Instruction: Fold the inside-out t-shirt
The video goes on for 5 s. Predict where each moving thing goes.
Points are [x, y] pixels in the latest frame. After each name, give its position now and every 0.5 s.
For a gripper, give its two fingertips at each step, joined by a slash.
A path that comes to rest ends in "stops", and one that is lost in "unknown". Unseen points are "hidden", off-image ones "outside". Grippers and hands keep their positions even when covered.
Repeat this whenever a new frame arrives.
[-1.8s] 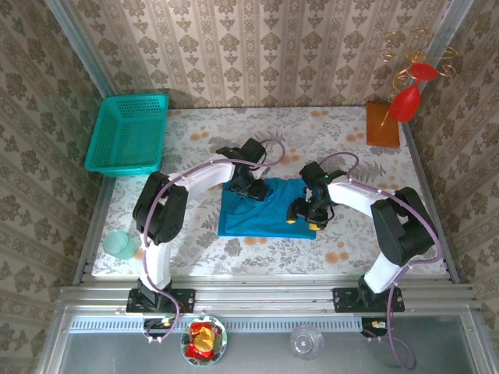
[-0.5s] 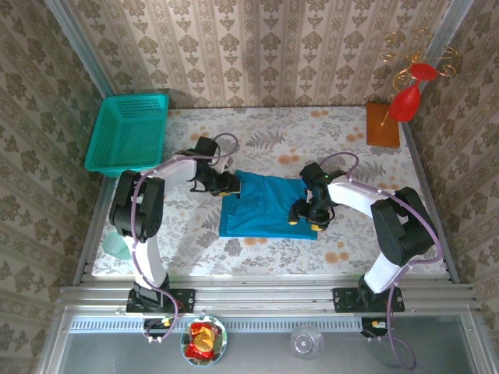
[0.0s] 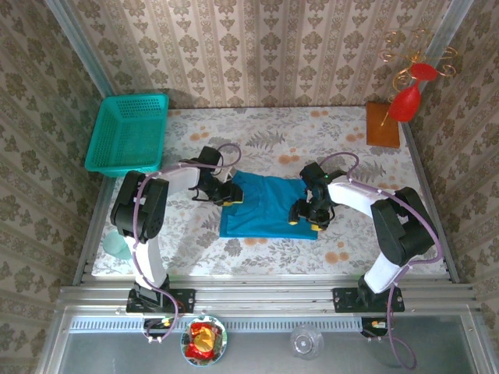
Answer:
robot's left gripper: [235, 203]/[242, 201] [234, 200]/[235, 200] [224, 207]/[225, 207] [216, 196]/[223, 196] [225, 235]/[231, 234] [230, 231]/[230, 231] [226, 218]/[226, 218] [218, 219]/[218, 219] [215, 230]/[216, 230] [218, 236]/[219, 236] [204, 229]/[211, 229]
robot's right gripper: [294, 223]/[312, 228] [294, 223]/[312, 228] [295, 224]/[312, 228] [299, 220]/[317, 225] [305, 225]/[324, 231] [304, 226]/[321, 232] [296, 226]/[312, 233] [286, 225]/[302, 233] [288, 227]/[304, 235] [302, 229]/[321, 235] [283, 227]/[299, 234]

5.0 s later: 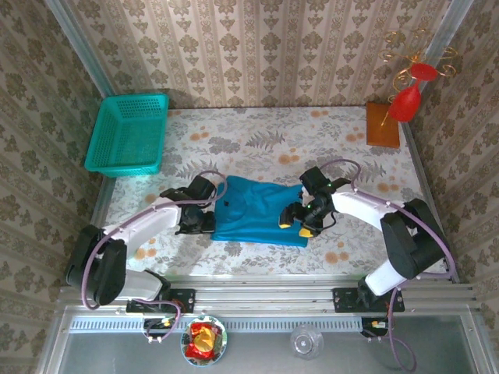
blue t-shirt: [260, 212] [261, 213] [269, 219] [269, 219] [269, 219] [269, 220] [266, 219] [265, 219] [265, 219] [267, 222] [258, 224]
robot's left gripper: [204, 230]/[210, 229] [223, 231]/[225, 231] [226, 219]/[231, 218] [225, 183]/[233, 181] [233, 188]/[237, 187] [232, 189]/[232, 189] [220, 194]/[221, 194] [210, 188]/[216, 187] [242, 227]/[245, 227] [236, 232]/[238, 232] [233, 203]/[235, 203]
robot's right gripper: [283, 227]/[300, 234] [287, 231]/[304, 238] [298, 227]/[316, 234] [304, 194]/[319, 200] [305, 197]/[314, 200] [308, 197]/[315, 200] [310, 196]/[321, 201] [304, 191]/[317, 197] [284, 193]/[295, 200] [295, 209]/[306, 215] [273, 244]/[286, 250]

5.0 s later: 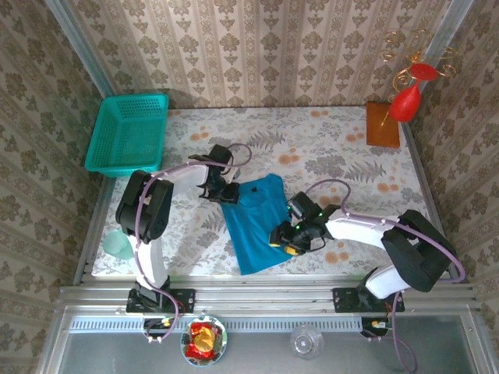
robot's left gripper: [233, 202]/[235, 202] [226, 200]/[230, 200] [231, 229]/[233, 229] [227, 212]/[231, 212] [225, 232]/[228, 232] [230, 212]/[233, 212] [227, 214]/[229, 214] stops
robot's right gripper: [273, 245]/[286, 251] [267, 223]/[281, 230] [278, 236]/[292, 241] [278, 230]/[292, 236] [271, 248]/[286, 252] [276, 210]/[290, 216] [278, 184]/[289, 191] [288, 179]/[298, 183] [290, 183]/[290, 183] [281, 174]/[282, 174] [286, 180]/[288, 181]

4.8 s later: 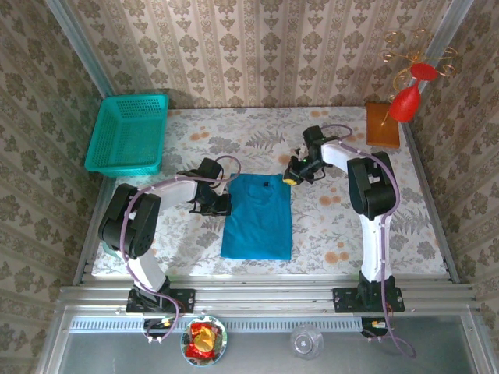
blue t-shirt: [257, 217] [258, 217] [258, 217] [258, 217] [258, 217] [258, 217] [258, 217] [262, 215] [267, 213] stops
robot's left gripper: [227, 214]/[229, 214] [227, 214]/[229, 214] [227, 214]/[229, 214] [227, 214]/[229, 214] [227, 214]/[229, 214] [227, 214]/[229, 214] [227, 214]/[229, 214] [232, 217]/[233, 217] [220, 206]/[228, 205] [218, 189]/[226, 186] [224, 184]/[232, 181]
robot's right gripper: [285, 182]/[285, 182] [284, 176]/[290, 179] [287, 173]/[296, 177] [285, 177]/[294, 180] [285, 177]/[293, 180] [282, 179]/[289, 181] [281, 180]/[286, 181] [286, 179]/[287, 180] [279, 169]/[280, 170] [276, 172]/[276, 172] [276, 173]/[276, 173]

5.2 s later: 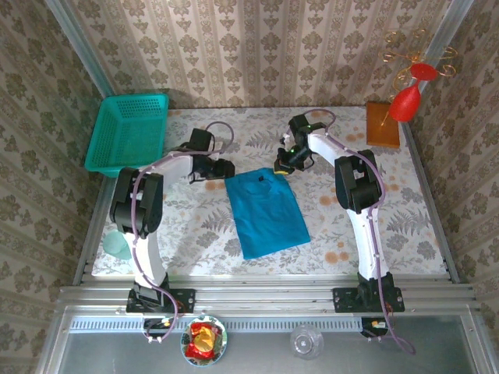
blue t-shirt: [267, 213] [267, 213] [267, 213] [267, 214] [266, 211] [266, 194] [267, 157] [264, 192] [263, 203] [258, 192] [258, 193]
robot's left gripper: [223, 175]/[233, 174] [225, 179]/[234, 178] [228, 183]/[235, 180] [232, 183]/[238, 182] [237, 185]/[237, 184] [238, 155]/[238, 155] [238, 110]/[239, 110] [246, 190]/[246, 190] [237, 205]/[238, 206] [235, 175]/[236, 175] [235, 180]/[236, 180]
robot's right gripper: [276, 173]/[276, 174] [276, 175]/[277, 175] [276, 175]/[277, 175] [277, 176]/[277, 176] [279, 177]/[279, 177] [288, 146]/[289, 146] [298, 99]/[299, 99] [291, 183]/[291, 183] [288, 199]/[289, 199] [283, 174]/[284, 174] [287, 180]/[288, 180]

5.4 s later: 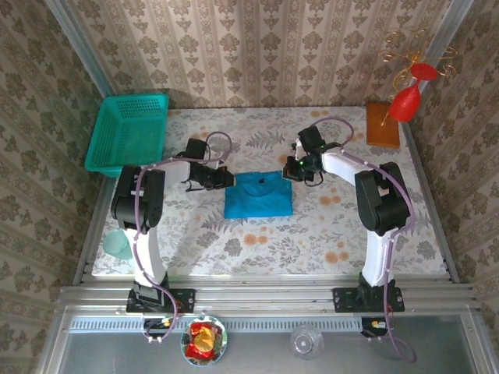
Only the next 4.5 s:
robot's left gripper: [234, 184]/[235, 184] [232, 184]/[233, 183] [223, 185]/[229, 183] [223, 174]/[228, 172] [230, 179]/[231, 179] [238, 185]/[240, 184] [244, 207]/[245, 207] [235, 203]/[236, 203] [234, 183]/[235, 183] [235, 183]/[236, 182]
robot's right gripper: [285, 177]/[285, 177] [282, 179]/[282, 180] [281, 177]/[287, 180] [280, 170]/[288, 173] [264, 192]/[269, 195] [256, 189]/[261, 192] [258, 200]/[263, 203] [277, 199]/[282, 203] [272, 178]/[278, 182] [268, 176]/[273, 181]

